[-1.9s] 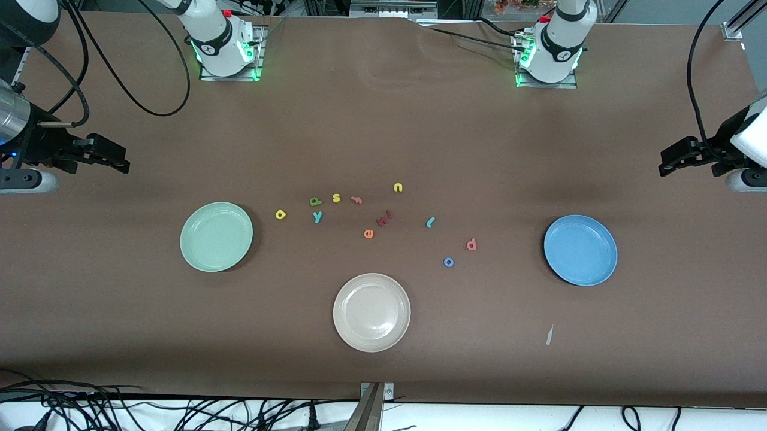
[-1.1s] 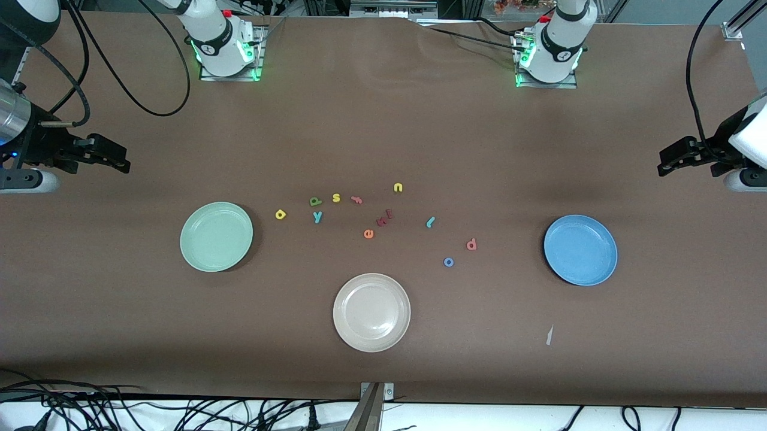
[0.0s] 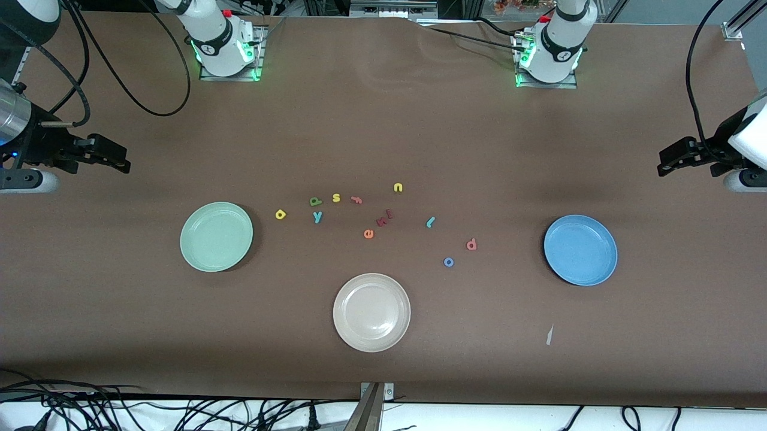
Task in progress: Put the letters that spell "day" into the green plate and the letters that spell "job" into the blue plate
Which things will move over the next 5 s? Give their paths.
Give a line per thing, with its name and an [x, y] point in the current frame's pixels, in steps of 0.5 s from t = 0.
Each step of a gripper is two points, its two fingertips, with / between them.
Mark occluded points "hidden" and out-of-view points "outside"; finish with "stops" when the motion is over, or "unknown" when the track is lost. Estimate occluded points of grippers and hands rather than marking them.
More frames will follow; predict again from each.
robot's left gripper: [660, 173]/[710, 173] [659, 173]/[709, 172] [657, 172]/[707, 172] [657, 172]/[707, 172] [657, 172]/[707, 172] [657, 172]/[707, 172] [657, 172]/[707, 172] [656, 173]/[706, 173] [618, 195]/[661, 191] [521, 228]/[558, 230] [469, 235]/[501, 240]
robot's right gripper: [79, 169]/[126, 169] [79, 169]/[127, 169] [79, 169]/[127, 169] [79, 169]/[127, 169] [79, 169]/[127, 169] [79, 169]/[127, 169] [79, 169]/[127, 169] [79, 169]/[127, 169] [92, 172]/[139, 171] [151, 209]/[195, 207] [209, 232]/[247, 234]

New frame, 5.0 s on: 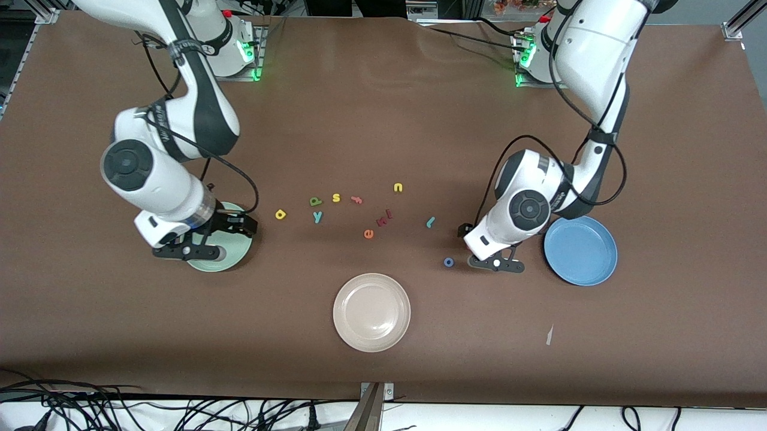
yellow letter a: [280, 214] hidden hidden hidden [280, 214] [280, 214] [280, 214] [280, 214] [280, 214] hidden [227, 232]
robot's left gripper: [468, 235]/[500, 240] [462, 241]/[492, 245] [462, 244]/[485, 246] [465, 245]/[474, 245] [491, 245]/[501, 246] [558, 244]/[568, 247] [569, 242]/[590, 252] [517, 248]/[549, 253] [468, 260]/[501, 258] [445, 269]/[476, 265] [439, 265]/[465, 262]
robot's right gripper: [212, 232]/[249, 234] [254, 224]/[286, 225] [265, 223]/[296, 217] [267, 218]/[296, 208] [265, 220]/[292, 209] [268, 221]/[290, 212] [271, 221]/[287, 214] [273, 220]/[285, 216] [273, 219]/[283, 215] [230, 225]/[240, 221] [219, 227]/[240, 219]

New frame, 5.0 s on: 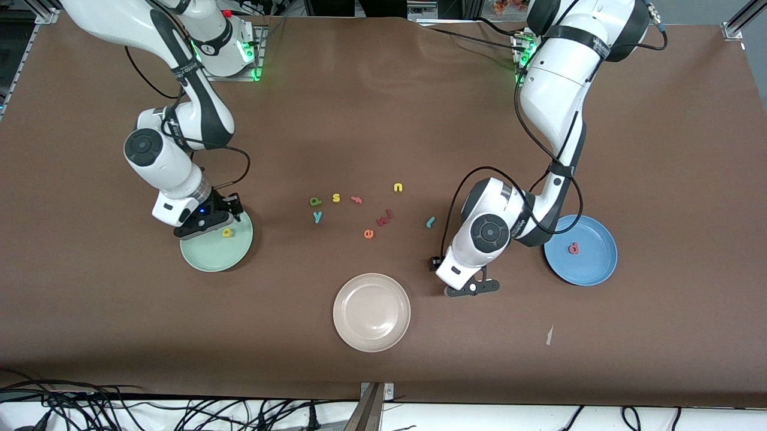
teal letter y: [318, 217] [318, 217] hidden hidden hidden hidden hidden [236, 232] stops
robot's left gripper: [439, 266]/[466, 262] [442, 264]/[459, 261] [444, 262]/[453, 261] [464, 265]/[474, 264] [547, 252]/[557, 253] [575, 247]/[593, 254] [519, 249]/[551, 257] [455, 234]/[487, 239] [424, 213]/[455, 218] stops
robot's right gripper: [217, 227]/[237, 220] [255, 226]/[281, 223] [299, 223]/[324, 224] [309, 221]/[329, 222] [312, 220]/[324, 221] [315, 220]/[318, 221] [280, 224]/[284, 224] [225, 229]/[232, 228] [234, 225]/[253, 223] [296, 206]/[316, 208] [302, 201]/[323, 208]

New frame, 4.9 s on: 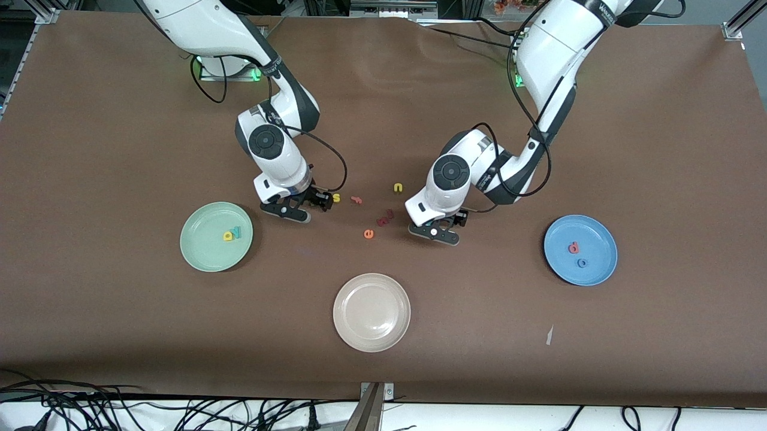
green letter d: hidden hidden hidden hidden hidden [265, 214] hidden [230, 218] stops
robot's left gripper: [424, 214]/[452, 221] [424, 214]/[449, 221] [426, 216]/[438, 220] [430, 218]/[434, 219] [477, 230]/[481, 231] [567, 237]/[571, 237] [590, 236]/[611, 238] [627, 228]/[667, 227] [678, 192]/[720, 185] [671, 163]/[719, 160] [654, 162]/[702, 160]
robot's right gripper: [303, 203]/[325, 209] [300, 198]/[320, 207] [305, 198]/[321, 206] [310, 199]/[320, 204] [310, 200]/[320, 204] [255, 212]/[267, 215] [215, 218]/[239, 221] [179, 213]/[215, 219] [141, 194]/[183, 201] [113, 170]/[160, 176] [108, 161]/[154, 166]

